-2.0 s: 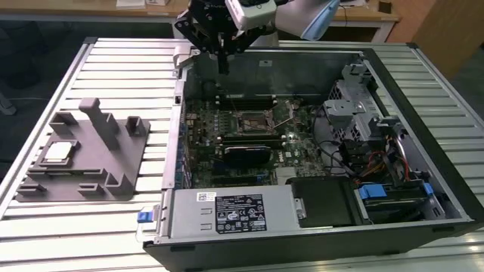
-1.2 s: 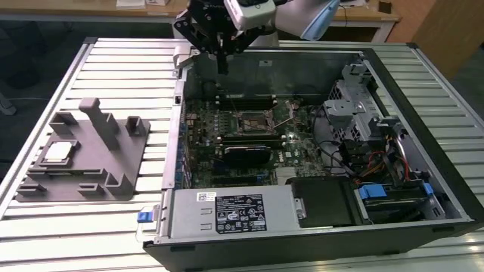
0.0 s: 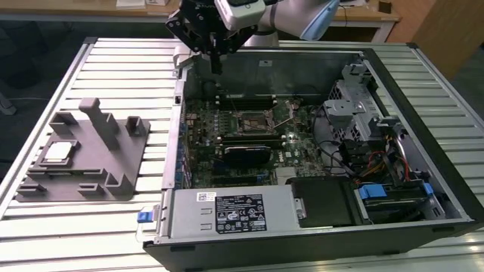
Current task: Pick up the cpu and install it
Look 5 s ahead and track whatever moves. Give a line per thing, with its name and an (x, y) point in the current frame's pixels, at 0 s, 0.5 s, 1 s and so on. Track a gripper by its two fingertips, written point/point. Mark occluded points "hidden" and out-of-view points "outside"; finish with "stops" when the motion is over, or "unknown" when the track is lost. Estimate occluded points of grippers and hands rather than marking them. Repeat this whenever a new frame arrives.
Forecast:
gripper: (216, 71)/(215, 71) (211, 71)/(211, 71) (206, 71)/(206, 71) (201, 71)/(201, 71) (197, 71)/(196, 71) (192, 72)/(191, 72) (187, 72)/(187, 72) (183, 72)/(183, 72) (179, 72)/(178, 72) (174, 73)/(174, 72) (169, 73)/(169, 73)

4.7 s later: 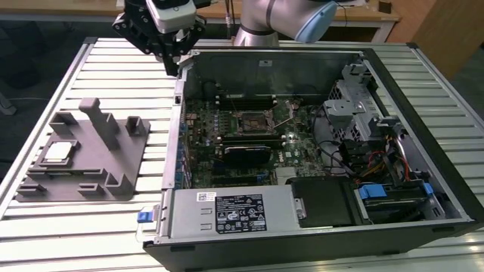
gripper: (172, 73)/(172, 73) (167, 73)/(167, 73) (163, 73)/(162, 73) (159, 74)/(158, 74) (155, 74)/(154, 74) (151, 75)/(150, 75) (147, 75)/(146, 75) (143, 75)/(142, 75) (139, 75)/(139, 75) (136, 75)/(135, 75) (132, 76)/(131, 76)

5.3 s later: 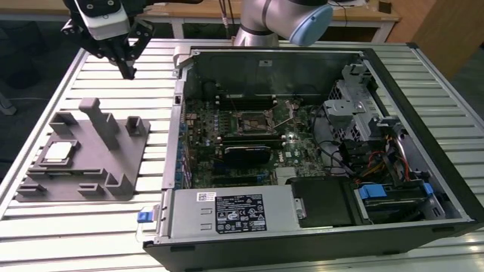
gripper: (130, 76)/(129, 76) (126, 76)/(126, 76) (123, 76)/(122, 76) (120, 77)/(119, 77) (117, 77)/(116, 77) (113, 78)/(113, 78) (109, 78)/(108, 78) (105, 78)/(105, 78) (101, 79)/(101, 79) (97, 79)/(96, 79) (93, 80)/(93, 80)

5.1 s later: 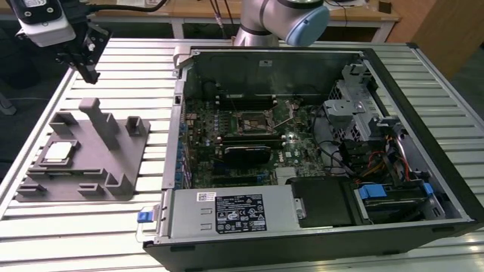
gripper: (93, 80)/(93, 80) (90, 81)/(90, 81) (88, 81)/(87, 81) (86, 82)/(85, 82) (83, 82)/(83, 82) (81, 83)/(81, 83) (79, 84)/(78, 84) (77, 85)/(77, 85) (75, 86)/(75, 86) stops

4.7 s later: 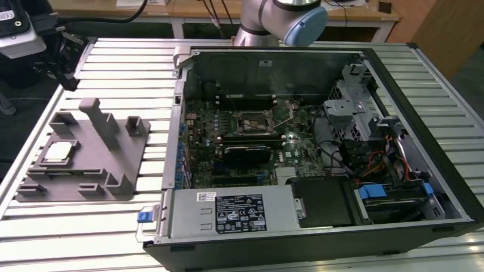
gripper: (73, 87)/(73, 87) (72, 88)/(71, 88) (69, 89)/(69, 89) (67, 91)/(67, 91) (65, 92)/(65, 92) (64, 93)/(64, 93) (63, 95)/(63, 95) (62, 97)/(61, 97) (60, 100)/(60, 100) (59, 102)/(58, 102) (57, 105)/(56, 105)

